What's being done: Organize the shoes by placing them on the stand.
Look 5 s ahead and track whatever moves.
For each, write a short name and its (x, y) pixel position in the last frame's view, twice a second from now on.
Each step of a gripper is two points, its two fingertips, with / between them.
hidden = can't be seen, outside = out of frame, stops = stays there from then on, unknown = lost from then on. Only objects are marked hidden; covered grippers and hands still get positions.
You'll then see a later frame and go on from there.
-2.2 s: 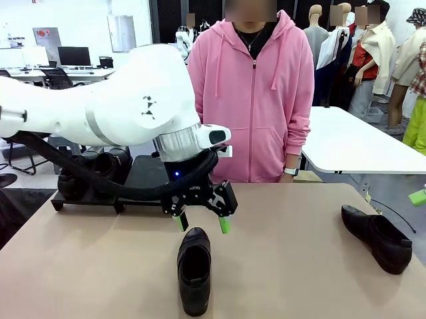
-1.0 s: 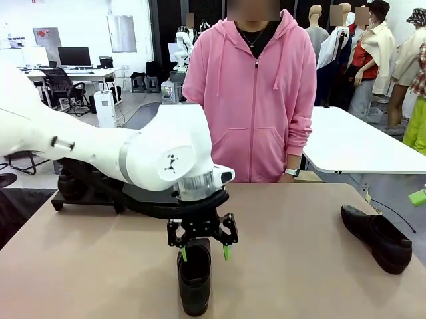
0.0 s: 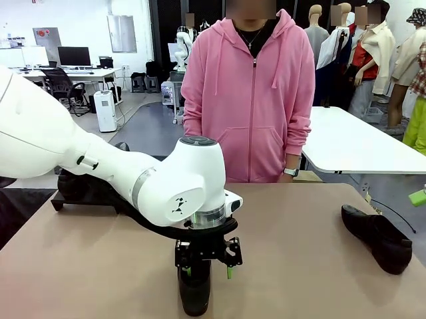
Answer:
black leather shoe: (194, 271) (194, 271) (194, 271) (186, 254) (166, 211) (113, 197) (116, 185) (133, 173) (141, 170) (143, 173) (144, 175)
robot's left gripper: (229, 276)/(194, 276) (221, 281)/(201, 281) (212, 281)/(210, 281) (212, 276)/(210, 276) (185, 221)/(183, 221) (117, 197)/(115, 197) (123, 198)/(121, 198) (140, 166)/(139, 166) (148, 174)/(147, 174) (154, 174)/(145, 172) (155, 161)/(130, 157)

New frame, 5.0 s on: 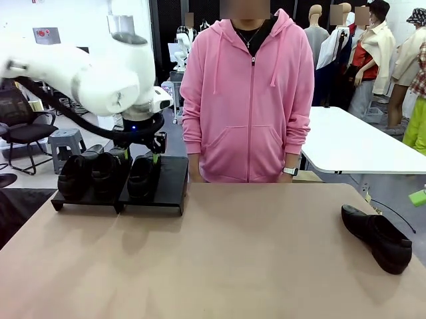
robot's left gripper: (155, 161)/(130, 157) (141, 180)/(108, 190) (74, 155)/(56, 185) stops
robot's right gripper: outside/(411, 202) outside/(411, 202) outside/(411, 202) outside/(411, 202) outside/(411, 202) outside/(411, 202) (423, 222)/(392, 205) (407, 185)/(374, 188) (401, 203)/(369, 206) (384, 222)/(355, 223) (383, 231)/(354, 231)

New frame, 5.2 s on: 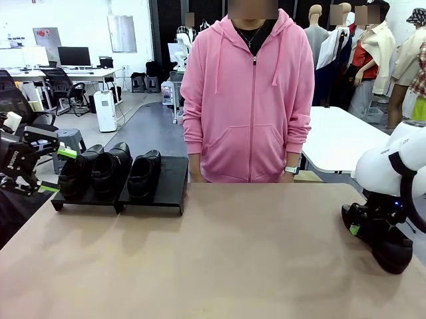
black leather shoe: (378, 239) (378, 239) (378, 239) (399, 209) (406, 200) (381, 212) (260, 258) (226, 264) (216, 271) (212, 274) (210, 275)
robot's right gripper: (383, 232)/(354, 232) (376, 237)/(360, 237) (368, 237)/(367, 237) (382, 210)/(380, 210) (413, 201)/(411, 201) (389, 203)/(387, 203) (250, 253)/(248, 253) (214, 254)/(212, 254) (205, 266)/(202, 266) (212, 254)/(194, 253) (260, 231)/(223, 229)

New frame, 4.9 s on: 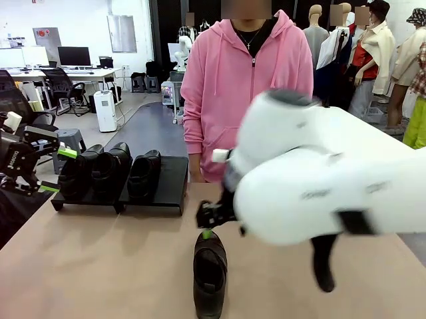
robot's left gripper: (74, 156)/(58, 186) (74, 156)/(58, 186) (74, 156)/(58, 186) (74, 156)/(58, 186) (74, 156)/(58, 186) (133, 180)/(104, 201) (218, 245)/(179, 252) (219, 245)/(180, 251) (210, 276)/(172, 280) (212, 291)/(177, 294) (204, 295)/(188, 297)
robot's right gripper: (241, 235)/(207, 234) (370, 217)/(336, 200) (425, 213)/(391, 185) (420, 214)/(384, 187) stops

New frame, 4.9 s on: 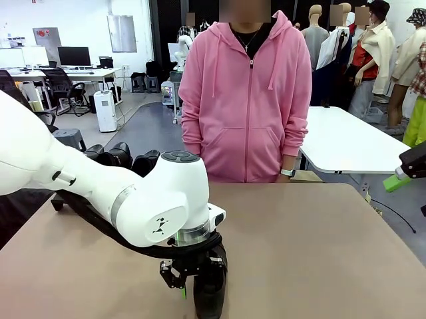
black leather shoe: (210, 275) (211, 275) (209, 272) (192, 225) (186, 205) (180, 195) (170, 173) (163, 158) (172, 170) (171, 174) (172, 175)
robot's left gripper: (206, 295)/(186, 296) (199, 296)/(196, 296) (198, 293)/(196, 293) (176, 251)/(174, 251) (168, 232)/(166, 232) (172, 234)/(170, 234) (165, 190)/(163, 190) (152, 178)/(150, 178) (163, 186)/(162, 186) (162, 186)/(158, 186) (169, 182)/(152, 182)

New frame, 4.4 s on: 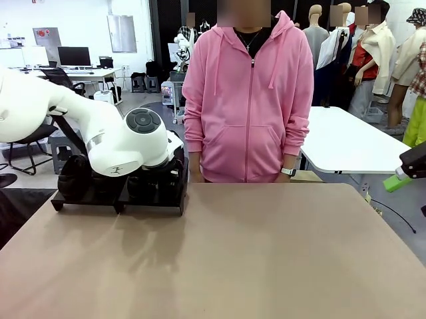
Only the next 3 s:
robot's left gripper: (161, 186)/(159, 186) (167, 182)/(153, 182) (178, 180)/(151, 180) (189, 182)/(157, 185) (179, 233)/(149, 234) (66, 211)/(70, 220) (69, 200)/(77, 217)

